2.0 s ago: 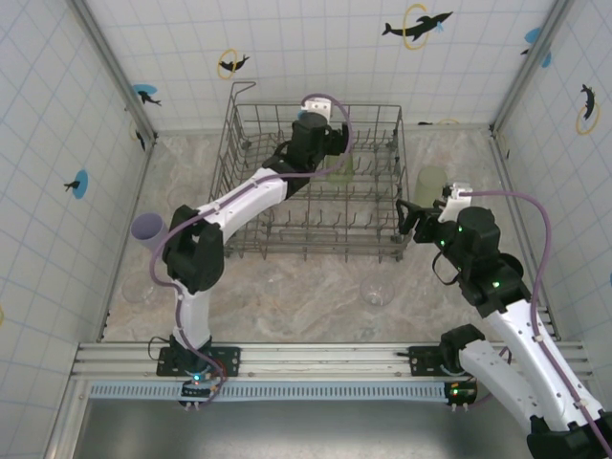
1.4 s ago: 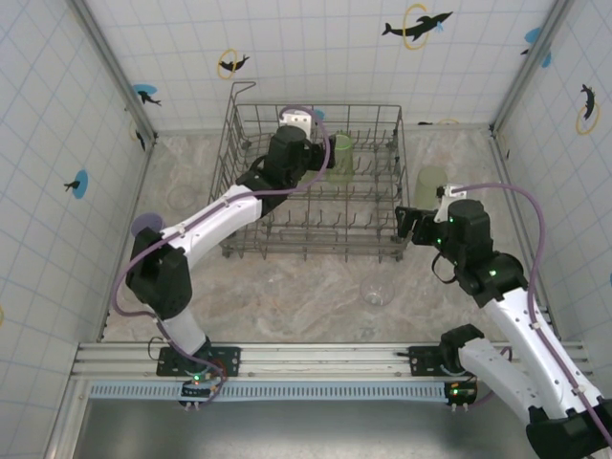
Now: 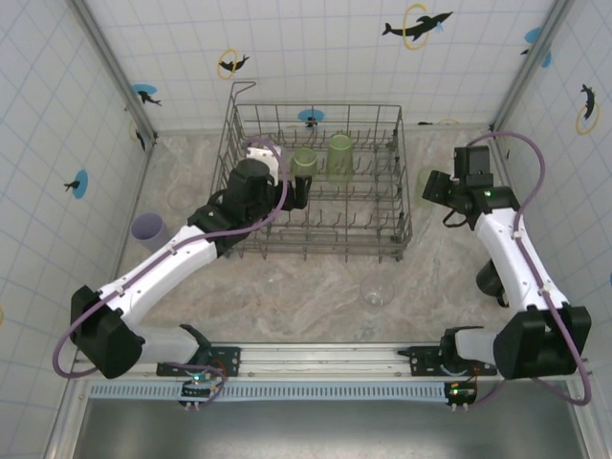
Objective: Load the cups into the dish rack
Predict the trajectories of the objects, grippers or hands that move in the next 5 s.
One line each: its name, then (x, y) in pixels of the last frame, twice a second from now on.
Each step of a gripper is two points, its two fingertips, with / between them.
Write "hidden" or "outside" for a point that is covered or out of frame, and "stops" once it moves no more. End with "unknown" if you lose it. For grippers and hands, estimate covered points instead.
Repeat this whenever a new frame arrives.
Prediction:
pale green frosted cup: (429, 187) (429, 187) (430, 187) (433, 189) (437, 188) (439, 184) (439, 182) hidden hidden (413, 147) (391, 156)
robot's left gripper: (275, 175)/(310, 179) (273, 182)/(307, 185) (280, 183)/(312, 186) (277, 182)/(309, 182) (277, 185)/(310, 181) (266, 169)/(301, 161) (272, 163)/(307, 158) (285, 168)/(319, 168) (287, 166)/(320, 165) (299, 152)/(331, 149) (307, 144)/(331, 132)
robot's right gripper: (429, 184)/(457, 193) (425, 173)/(445, 180) (418, 164)/(437, 170) (418, 169)/(432, 174) (427, 181)/(429, 182) (426, 182)/(427, 183) (425, 183)/(426, 184) (416, 179)/(417, 179) (423, 163)/(424, 164) (411, 148)/(412, 148) (387, 157)/(388, 158)

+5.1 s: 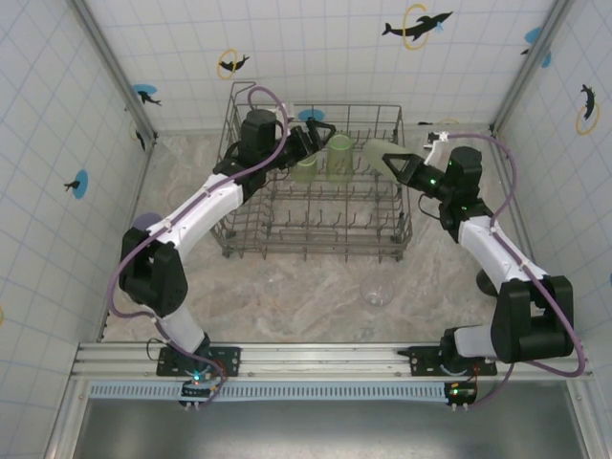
pale green frosted cup: (385, 158) (374, 152) (364, 150) (359, 148) (362, 143) (367, 136) (372, 139) (376, 144) (378, 149) (377, 152) (379, 159)
robot's left gripper: (313, 144)/(334, 130) (332, 144)/(346, 125) (341, 141)/(349, 120) (346, 146)/(352, 129) (350, 145)/(355, 131) (352, 129)/(361, 117) (351, 117)/(367, 111) (359, 121)/(379, 122) (369, 130)/(389, 137) (366, 133)/(386, 140) (368, 140)/(388, 147)
robot's right gripper: (384, 156)/(384, 156) (375, 151)/(376, 151) (367, 150)/(367, 150) (359, 149)/(359, 149) (358, 146)/(360, 146) (378, 150)/(391, 153) (405, 165)/(429, 174) (417, 174)/(446, 183) (420, 176)/(450, 185) (420, 181)/(450, 190) (422, 180)/(452, 190)

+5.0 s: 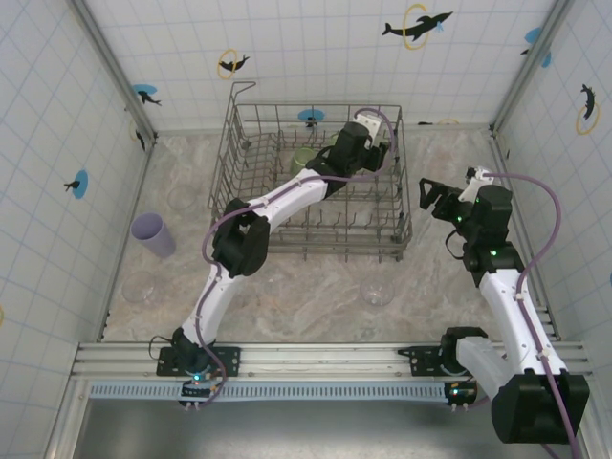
robot's left gripper: (368, 140)/(388, 147) (369, 144)/(388, 152) (365, 143)/(394, 152) (365, 126)/(397, 134) (346, 126)/(380, 130) (307, 133)/(344, 132) (259, 156)/(295, 152) (208, 179)/(244, 169) (179, 188)/(215, 174) (157, 200)/(192, 183) (140, 214)/(170, 196)
robot's right gripper: (422, 180)/(452, 190) (421, 183)/(451, 192) (421, 183)/(450, 192) (422, 182)/(451, 191) (420, 186)/(447, 195) (418, 189)/(445, 199) (417, 193)/(444, 203) (414, 200)/(441, 210) (411, 202)/(437, 212) (407, 204)/(434, 213) (406, 206)/(432, 215)

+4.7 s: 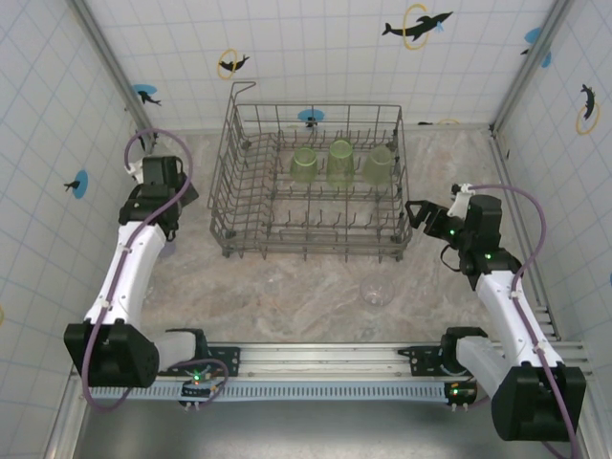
lavender plastic cup: (153, 235) (153, 235) (153, 235) hidden hidden hidden hidden (158, 169) (176, 158) (198, 154) (231, 151)
robot's left gripper: (147, 204)/(180, 185) (144, 220)/(171, 204) (150, 222)/(167, 212) (161, 216)/(162, 216) (156, 204)/(157, 204) (151, 191)/(152, 190) (161, 185)/(161, 184) (165, 170)/(165, 169) (181, 156)/(181, 156) (198, 153)/(198, 153) (230, 153)/(230, 153)
robot's right gripper: (407, 203)/(433, 212) (406, 206)/(432, 215) (406, 206)/(432, 215) (407, 207)/(434, 216) (403, 208)/(429, 216) (390, 204)/(418, 211) (378, 203)/(406, 209) (376, 201)/(404, 205) (374, 199)/(401, 203) (365, 197)/(390, 199) (351, 185)/(373, 192)

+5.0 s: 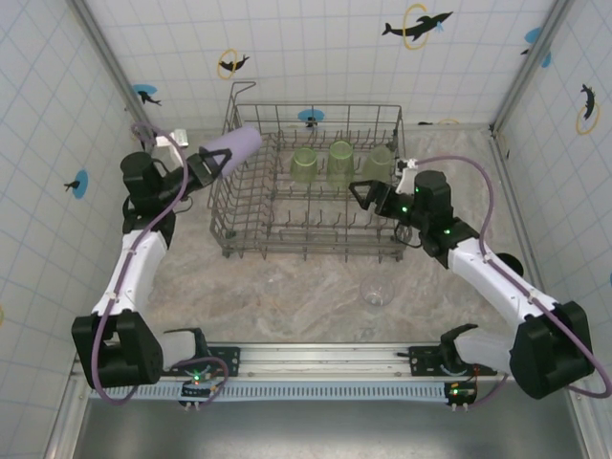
lavender plastic cup: (231, 151) (263, 153) (275, 155) (286, 157) (293, 157) (297, 155) (301, 154) (306, 153) (305, 154) (281, 157) (284, 165)
robot's left gripper: (229, 153)/(229, 153) (258, 154)/(258, 154) (269, 155)/(269, 155) (279, 160)/(279, 160) (286, 163)/(287, 163) (290, 165)/(290, 165) (271, 157)/(286, 161) (241, 145)/(267, 149) (179, 150)/(205, 137) (163, 174)/(190, 156) (163, 182)/(190, 164)
robot's right gripper: (351, 186)/(374, 193) (330, 160)/(347, 171) (317, 150)/(326, 167) (315, 141)/(321, 163) (304, 144)/(308, 166) (308, 139)/(309, 157) (316, 136)/(319, 153) (324, 134)/(329, 150) (320, 137)/(333, 148) (285, 135)/(307, 137) (275, 155)/(299, 151)

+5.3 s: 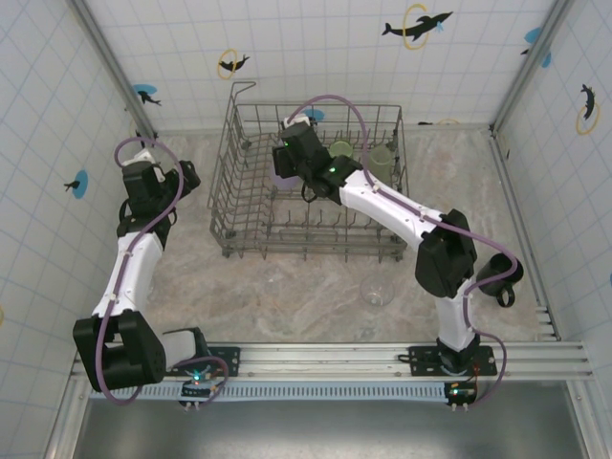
lavender plastic cup: (286, 170) (285, 176) (283, 185) (283, 193) stops
robot's right gripper: (277, 152)/(301, 147) (275, 159)/(298, 153) (273, 171)/(295, 164) (271, 178)/(293, 170) (266, 180)/(292, 171) (263, 178)/(291, 169) (278, 162)/(315, 153) (341, 165)/(380, 164) (409, 185)/(447, 197) (459, 216)/(488, 242) (485, 242)/(505, 275)

